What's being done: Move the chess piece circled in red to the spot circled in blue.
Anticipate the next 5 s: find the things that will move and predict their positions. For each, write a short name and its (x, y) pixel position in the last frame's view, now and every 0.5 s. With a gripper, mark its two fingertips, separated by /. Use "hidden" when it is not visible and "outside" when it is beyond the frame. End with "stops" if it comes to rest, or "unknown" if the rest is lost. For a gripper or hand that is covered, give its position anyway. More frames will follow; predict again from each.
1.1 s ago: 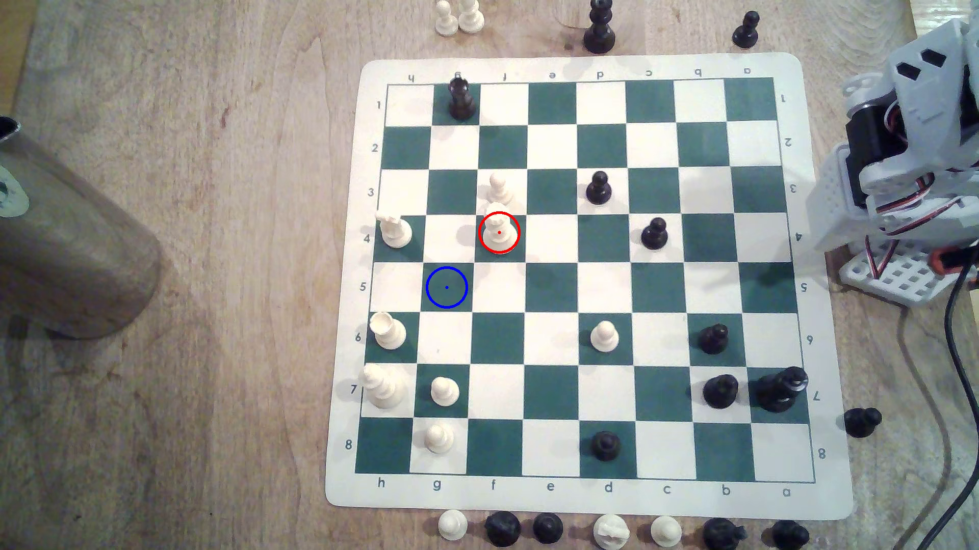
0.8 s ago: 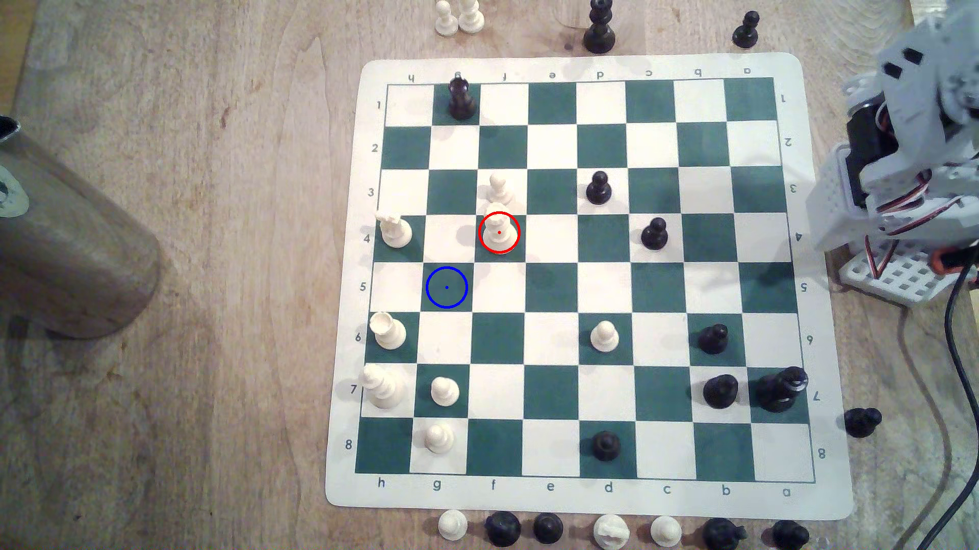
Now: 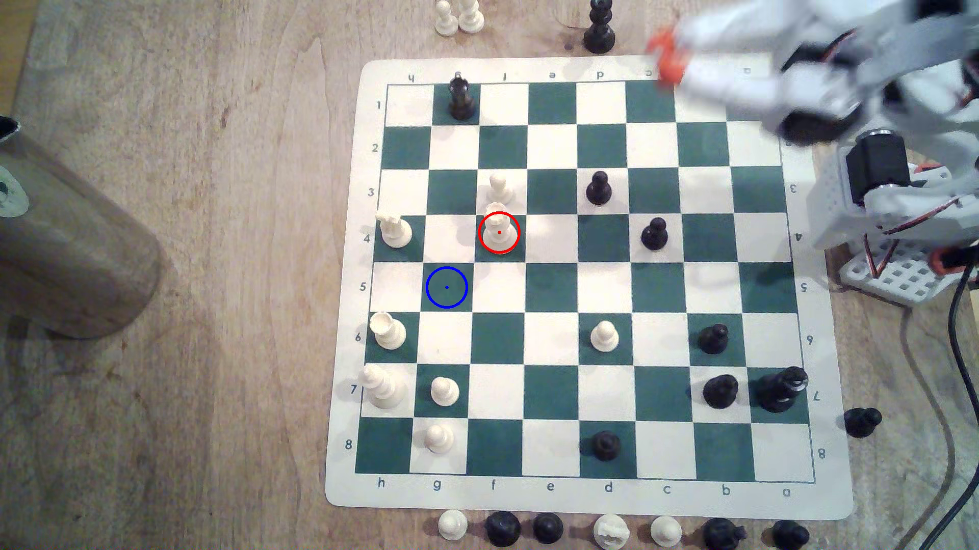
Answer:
white chess piece: (499, 231) (499, 231) (499, 231) (499, 231) (499, 231) (499, 231) (499, 232) (501, 241) (474, 268) (449, 280) (445, 278)
gripper: (638, 98)/(637, 94) (574, 206)/(567, 167) (511, 205)/(512, 165) (494, 206)/(497, 164) (487, 215)/(490, 178) (487, 218)/(489, 190) (488, 223)/(488, 210) (524, 210)/(524, 196) (462, 265)/(462, 250) (439, 281)/(439, 267) (429, 276)/(429, 261)

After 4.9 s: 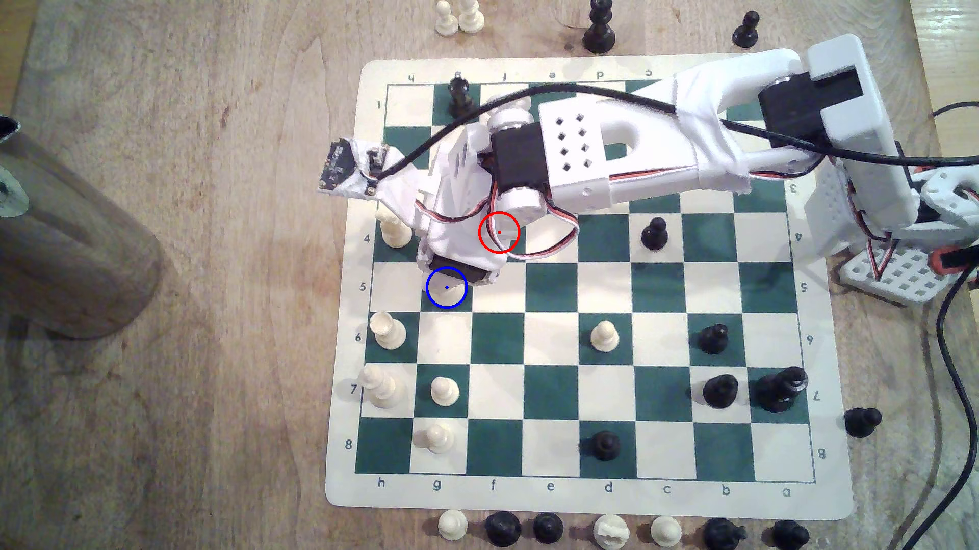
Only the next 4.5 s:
gripper: (434, 278)/(434, 264) (426, 267)/(426, 253) (432, 270)/(432, 256) (442, 274)/(442, 260) (442, 274)/(442, 260) (448, 283)/(448, 269) (443, 269)/(444, 255) (444, 274)/(444, 254) (469, 253)/(469, 203) (599, 213)/(597, 205)

